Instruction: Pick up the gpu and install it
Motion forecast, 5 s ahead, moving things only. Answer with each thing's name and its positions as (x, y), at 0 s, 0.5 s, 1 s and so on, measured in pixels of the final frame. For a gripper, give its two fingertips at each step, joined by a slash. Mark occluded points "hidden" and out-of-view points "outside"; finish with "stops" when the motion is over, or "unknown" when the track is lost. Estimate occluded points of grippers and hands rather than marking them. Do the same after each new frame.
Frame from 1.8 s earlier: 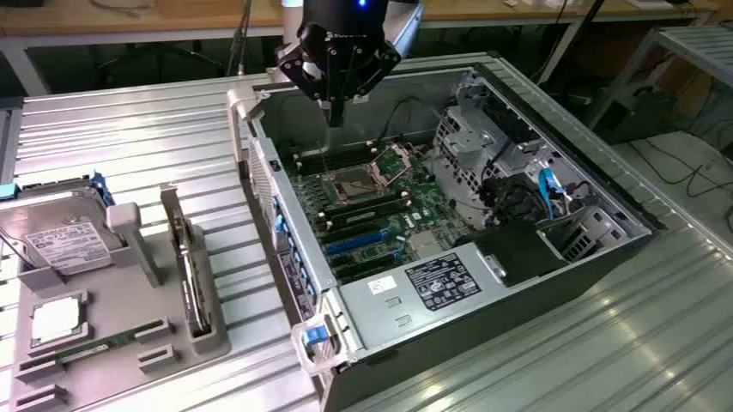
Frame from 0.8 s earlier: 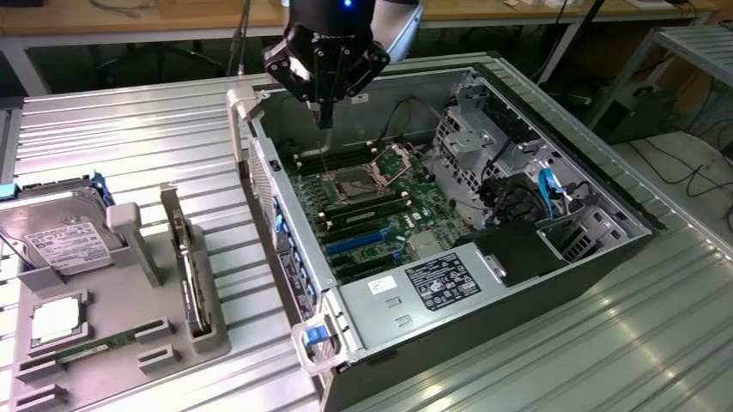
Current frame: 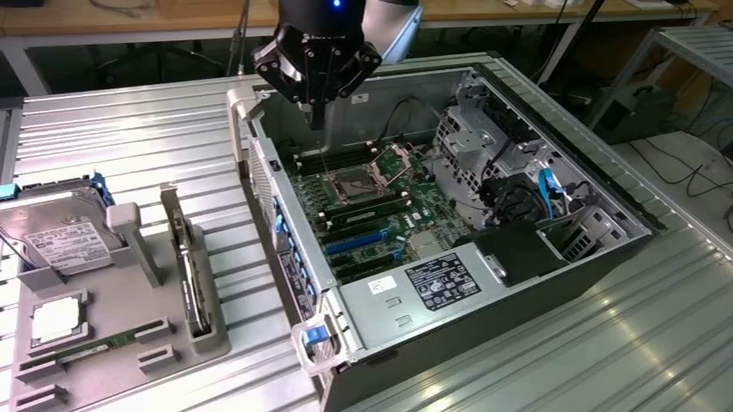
gripper: (317, 125)/(316, 125) (311, 126)/(310, 126) (307, 127)/(307, 127) (303, 127)/(303, 127) (300, 128)/(299, 128) (296, 128)/(295, 129) (292, 129)/(292, 129) (288, 130)/(288, 130) (284, 131)/(283, 131) (280, 131)/(279, 131) (276, 132)/(275, 132)

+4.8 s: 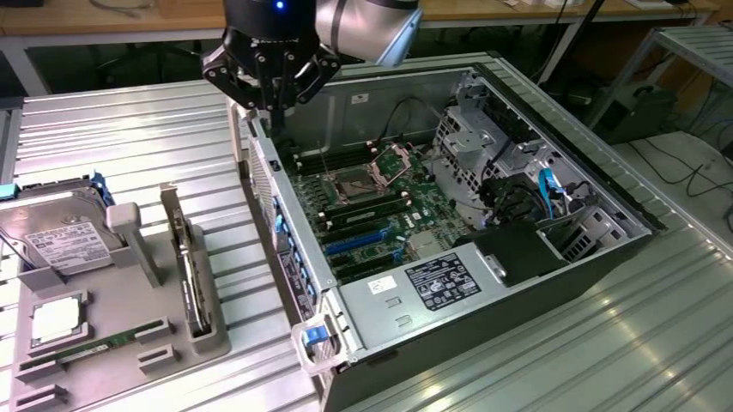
gripper: (277, 132)/(277, 132) (273, 133)/(273, 133) (268, 133)/(268, 133) (244, 142)/(243, 142) (231, 152)/(230, 152) (230, 152)/(230, 152) (223, 155)/(222, 155) (217, 159)/(216, 159) (211, 166)/(211, 166) (204, 171)/(204, 171) (191, 176)/(190, 176)

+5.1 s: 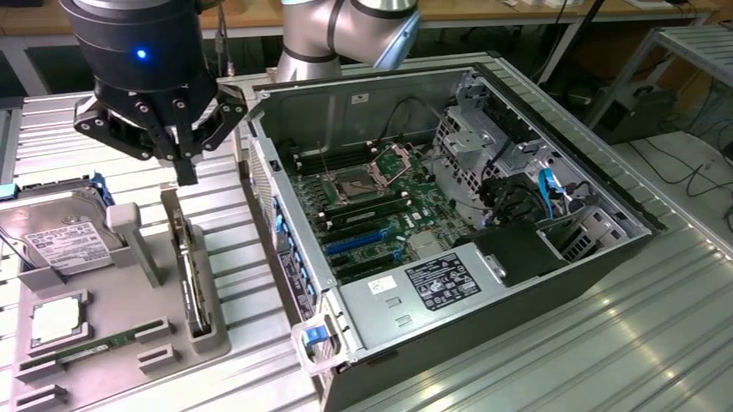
gripper: (189, 178)/(189, 178) (187, 184)/(187, 184) (174, 189)/(174, 190) (169, 199)/(168, 199) (167, 209)/(167, 209) (167, 209)/(166, 209) (167, 209)/(166, 209) (167, 209)/(166, 210) (181, 206)/(152, 213) (191, 202)/(140, 214) (195, 203)/(137, 217)

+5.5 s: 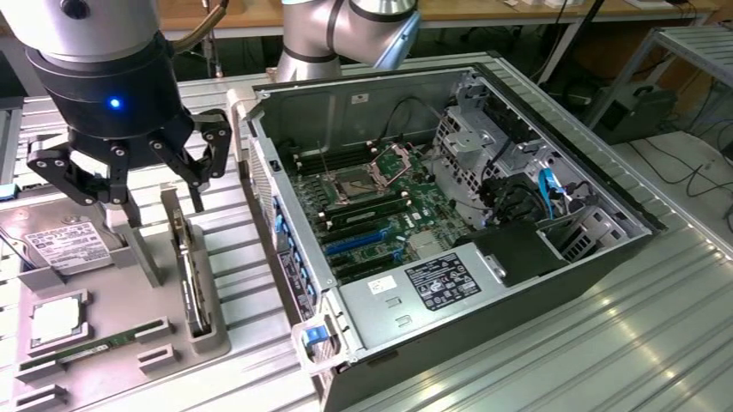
gripper: (196, 206)/(139, 219) (195, 208)/(139, 222) (194, 213)/(138, 226) (192, 216)/(136, 229) (191, 219)/(135, 231) (190, 220)/(135, 233) (191, 221)/(136, 235) (198, 220)/(144, 235) (199, 223)/(147, 239) (201, 228)/(149, 244) (201, 233)/(151, 249)

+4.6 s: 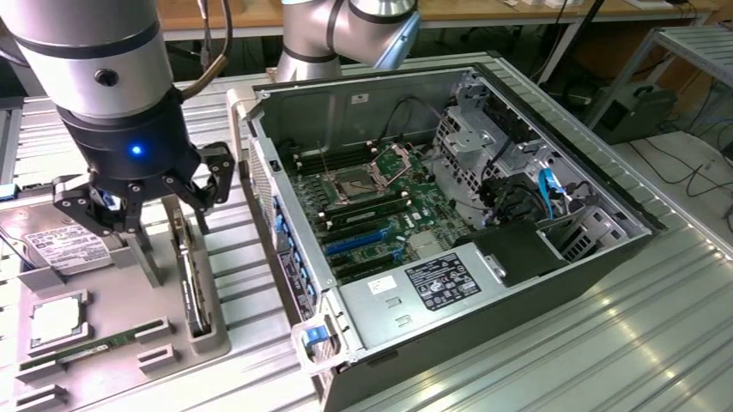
gripper: (201, 229)/(150, 245) (201, 234)/(151, 250) (202, 238)/(152, 254) (203, 241)/(154, 257) (204, 245)/(155, 260) (205, 250)/(157, 265) (207, 256)/(159, 272) (208, 261)/(161, 276) (210, 266)/(164, 281) stops

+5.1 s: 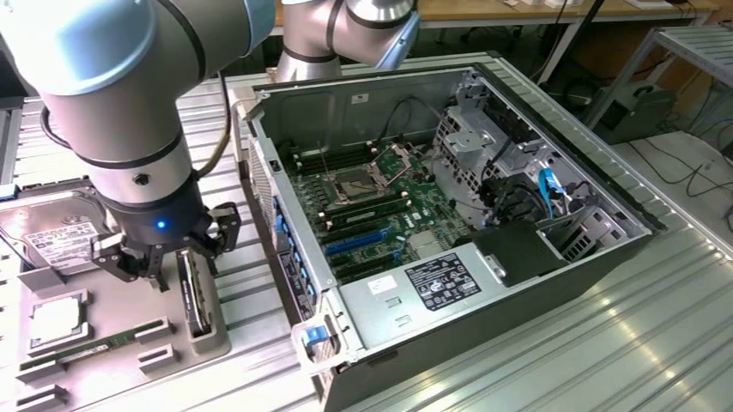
gripper: (211, 271)/(167, 285) (213, 274)/(169, 288) (213, 277)/(170, 290) (214, 278)/(171, 291) (214, 278)/(171, 291) (213, 279)/(172, 291) (208, 281)/(178, 290) stops

